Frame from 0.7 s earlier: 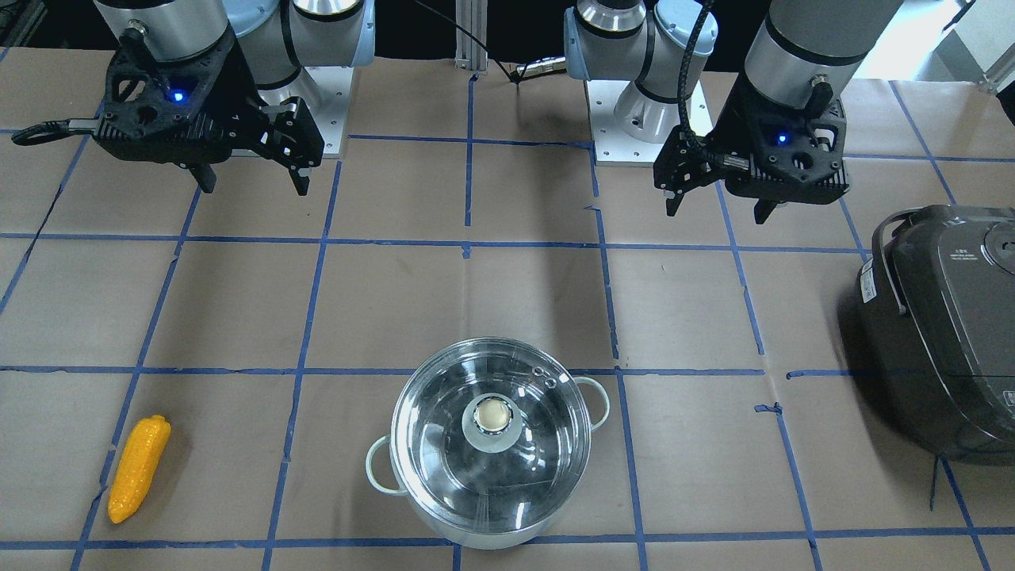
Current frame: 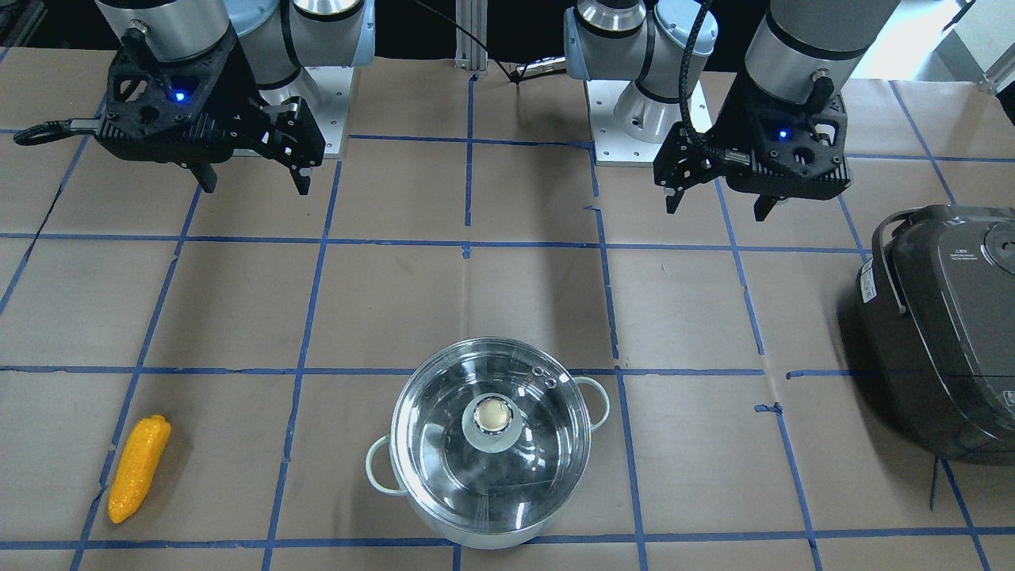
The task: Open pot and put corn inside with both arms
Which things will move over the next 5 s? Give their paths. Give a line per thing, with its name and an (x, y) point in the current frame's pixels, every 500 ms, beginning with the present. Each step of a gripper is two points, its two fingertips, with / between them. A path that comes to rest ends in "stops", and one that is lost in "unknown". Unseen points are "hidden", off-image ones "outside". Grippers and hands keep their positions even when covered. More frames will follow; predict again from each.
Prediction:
glass pot lid: (492, 433) (492, 433) (492, 433) (492, 433) (492, 433) (492, 433) (502, 431) (513, 429) (525, 427) (597, 443) (669, 460)
yellow corn cob: (138, 468) (138, 468) (138, 468) (138, 468) (138, 468) (138, 468) (138, 468) (138, 468) (138, 468) (228, 470) (319, 472)
robot's left gripper: (751, 217)/(672, 210) (751, 226)/(671, 220) (737, 228)/(659, 220) (723, 244)/(645, 236) (606, 341)/(527, 335) (546, 408)/(471, 407) (534, 418)/(461, 417) (506, 418)/(465, 418) (548, 404)/(504, 404) (717, 416)/(673, 416) (775, 440)/(736, 439)
robot's right gripper: (304, 191)/(219, 189) (304, 191)/(219, 189) (304, 191)/(219, 189) (277, 200)/(191, 196) (166, 265)/(81, 253) (151, 386)/(79, 375) (159, 437)/(97, 428) (168, 454)/(110, 445) (175, 455)/(125, 447) (158, 455)/(131, 452) (230, 449)/(197, 452)

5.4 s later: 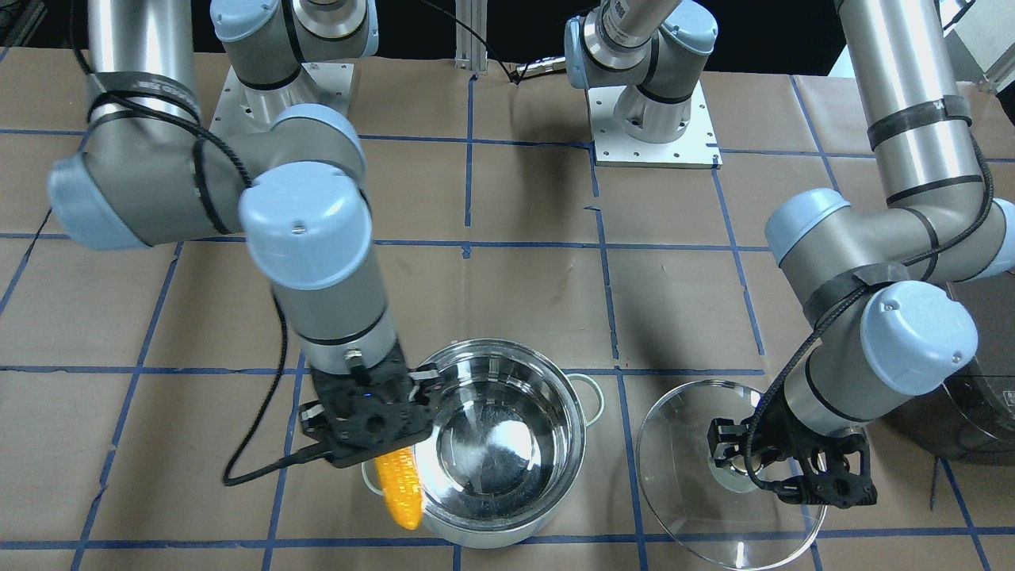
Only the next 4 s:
glass pot lid: (731, 474) (720, 473) (709, 471) (699, 469) stops
yellow corn cob: (396, 474) (432, 468) (468, 461) (498, 455) stops
robot's left gripper: (754, 460)/(718, 459) (735, 453)/(702, 451) (729, 454)/(694, 452) (766, 448)/(701, 445) (784, 349)/(711, 345) (727, 272)/(649, 259) (738, 262)/(659, 251) stops
robot's right gripper: (403, 438)/(369, 450) (511, 437)/(480, 444) (510, 424)/(482, 430) (514, 426)/(473, 435) (509, 395)/(437, 408) (393, 296)/(307, 299) (299, 236)/(212, 230) (281, 222)/(194, 217) (283, 218)/(196, 214)

